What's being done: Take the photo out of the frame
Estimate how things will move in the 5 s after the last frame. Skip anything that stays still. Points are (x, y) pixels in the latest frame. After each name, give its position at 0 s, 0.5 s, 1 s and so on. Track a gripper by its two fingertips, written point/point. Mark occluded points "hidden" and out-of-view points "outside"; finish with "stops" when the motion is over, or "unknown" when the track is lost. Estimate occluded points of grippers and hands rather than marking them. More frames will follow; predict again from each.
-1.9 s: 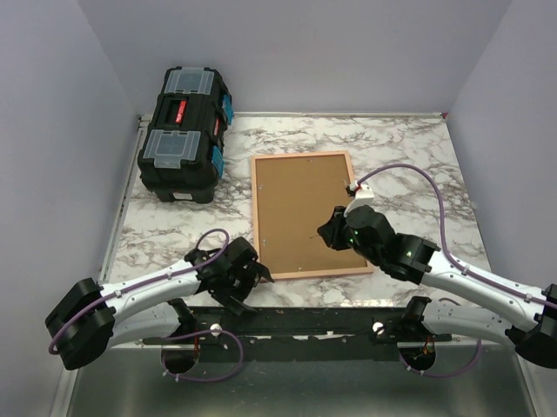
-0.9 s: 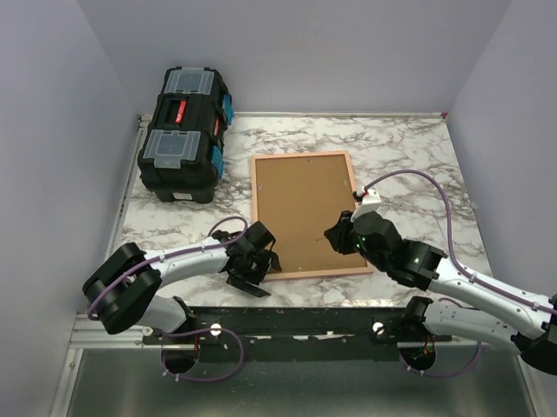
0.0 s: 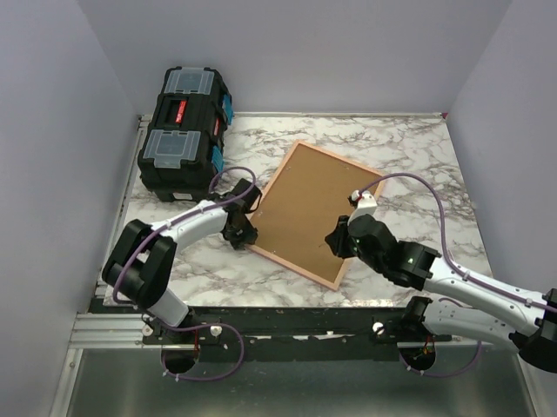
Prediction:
pink picture frame: (315, 211) (326, 219) (325, 217) stops
brown backing board: (315, 211) (326, 219) (325, 217) stops
small green and black screwdriver: (332, 241) (327, 243) (314, 241) hidden hidden hidden hidden hidden hidden hidden hidden
robot's left gripper: (245, 247)/(251, 243) (243, 220)/(250, 219) (245, 202)/(251, 203) (236, 200)/(253, 198) (241, 207)/(256, 203) (249, 213)/(256, 210) (250, 212)/(254, 211) (250, 211)/(254, 209) (249, 210)/(253, 208) (249, 210)/(253, 208) (245, 208)/(257, 205)
robot's right gripper: (328, 237)/(332, 236) (322, 240)/(326, 239) (310, 241)/(314, 241) (276, 217)/(279, 216) (267, 212)/(271, 211) (263, 211)/(267, 210) (262, 216)/(266, 215) (262, 212)/(265, 211) (259, 208)/(262, 207) (261, 206)/(265, 204) (273, 198)/(277, 197)

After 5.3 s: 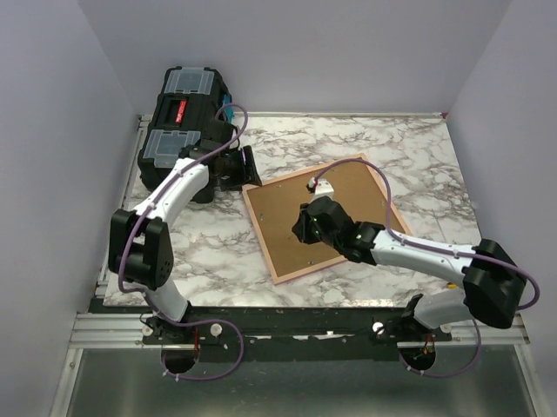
small green and black screwdriver: (299, 230) (307, 238) (273, 254) (197, 237) (185, 240) (183, 242) (183, 244) (182, 244) (184, 241) (182, 234) (182, 227)
robot's left gripper: (243, 188)/(260, 184) (236, 182)/(256, 179) (208, 140)/(233, 143) (181, 141)/(211, 144) (156, 140)/(188, 141) (158, 140)/(189, 141) (159, 141)/(190, 141) (162, 140)/(192, 141) (162, 140)/(192, 140) (163, 140)/(193, 140) (169, 140)/(198, 140)
robot's right gripper: (294, 227)/(298, 227) (303, 236)/(307, 236) (270, 250)/(273, 251) (194, 236)/(197, 238) (182, 240)/(184, 242) (176, 238)/(185, 244) (172, 239)/(193, 246) (172, 241)/(197, 246) (174, 232)/(199, 238) (185, 223)/(212, 225) (230, 235)/(257, 225)

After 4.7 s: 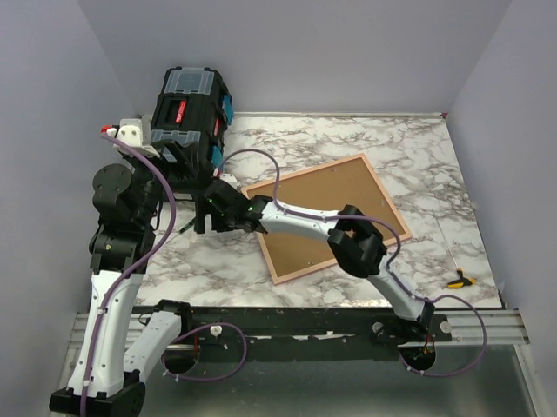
pink picture frame: (324, 215) (324, 215) (324, 215) (324, 215) (324, 215) (324, 215) (325, 216) (334, 222) (342, 228) (334, 226) (319, 218)
brown backing board: (324, 215) (324, 215) (324, 215) (324, 215) (324, 215) (324, 215) (325, 216) (334, 222) (342, 228) (334, 226) (319, 218)
robot's left gripper: (165, 140)/(194, 140) (176, 141)/(204, 139) (220, 152)/(240, 146) (234, 165)/(251, 158) (260, 175)/(279, 178) (235, 214)/(257, 212) (241, 260)/(257, 243) (246, 265)/(258, 245) (260, 253)/(271, 234) (271, 249)/(276, 237) (257, 229)/(261, 225)
robot's right gripper: (196, 229)/(223, 226) (267, 247)/(293, 234) (295, 260)/(320, 243) (272, 288)/(291, 265) (291, 273)/(318, 259) (286, 278)/(304, 256) (279, 288)/(283, 266) (278, 281)/(279, 277) (275, 273)/(275, 273) (263, 267)/(263, 267) (253, 269)/(265, 238)

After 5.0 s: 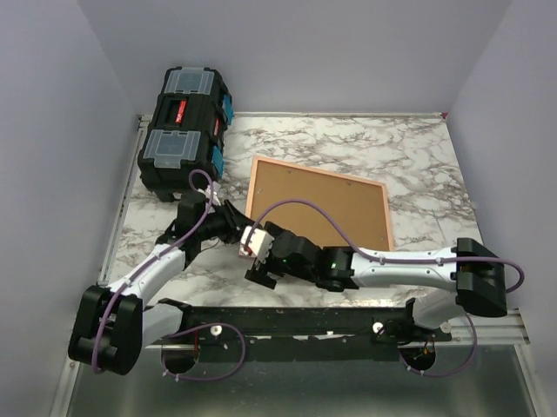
pink picture frame: (319, 218) (310, 209) (308, 209) (306, 208) (311, 202) (307, 196) (280, 184) (282, 175) (306, 170) (298, 188) (294, 189)
brown backing board: (319, 218) (310, 209) (308, 209) (306, 207) (311, 201) (308, 195) (282, 185) hidden (309, 176) (292, 195) (292, 195)
photo print: hidden hidden hidden hidden hidden hidden hidden (281, 177) (300, 173) (277, 181) (273, 182)
robot's left gripper: (257, 228)/(260, 225) (247, 216)/(251, 212) (243, 217)/(247, 212) (241, 214)/(245, 210) (225, 216)/(240, 202) (185, 197)/(210, 186) (170, 201)/(198, 190) (169, 201)/(196, 191) (171, 204)/(198, 193) (179, 211)/(205, 201) (186, 220)/(210, 210)
robot's right gripper: (253, 269)/(265, 238) (278, 257)/(299, 232) (289, 240)/(306, 222) (293, 229)/(297, 224) (298, 225)/(300, 221) (303, 216)/(306, 212) (279, 199)/(284, 193) (311, 168)/(317, 165) (341, 153)/(343, 155) (327, 174)/(329, 177) (324, 177)/(326, 180)

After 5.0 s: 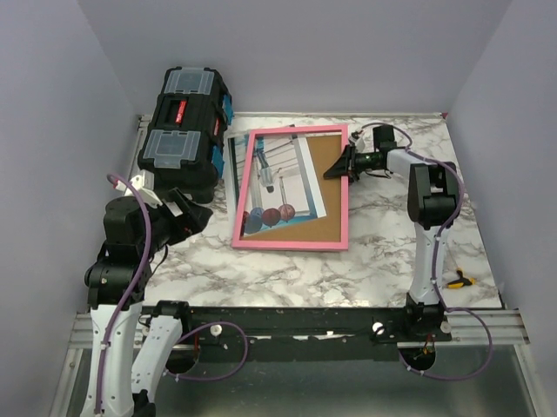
pink picture frame: (294, 189) (294, 190) (294, 190) (294, 190) (294, 190) (296, 187) (365, 178) (410, 176) (414, 178) stops
robot's left gripper: (186, 220)/(210, 209) (190, 226)/(214, 216) (185, 193)/(210, 184) (170, 149)/(198, 141) (167, 157)/(195, 149) (163, 157)/(191, 149) (164, 157)/(192, 149) (167, 158)/(194, 149) (172, 158)/(198, 150) (187, 161)/(211, 153) (225, 189)/(251, 185)
robot's right gripper: (324, 177)/(326, 180) (335, 173)/(356, 180) (304, 173)/(332, 178) (237, 199)/(261, 202) (239, 200)/(252, 201) (242, 194)/(248, 194) (312, 153)/(318, 154) (358, 170)/(364, 170) (361, 182)/(369, 181) (332, 161)/(358, 165) (296, 168)/(318, 170)

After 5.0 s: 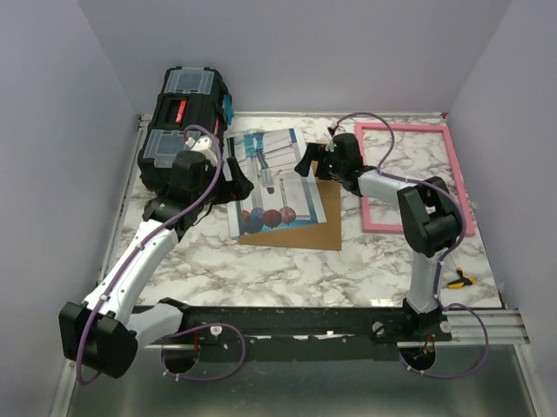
robot's left gripper: (225, 187)/(251, 184) (218, 226)/(241, 215) (224, 233)/(245, 218) (228, 230)/(248, 215) (229, 229)/(250, 215) (228, 228)/(251, 213) (233, 224)/(255, 210) (243, 222)/(266, 210) (235, 220)/(260, 208) (236, 220)/(261, 210) (241, 222)/(265, 212)
robot's right gripper: (297, 169)/(318, 171) (294, 133)/(314, 136) (290, 132)/(306, 136) (288, 134)/(300, 138) (290, 133)/(306, 138) (288, 136)/(304, 138) (283, 140)/(299, 141) (287, 144)/(304, 144) (305, 152)/(328, 152) (309, 178)/(330, 179) (303, 190)/(324, 190)

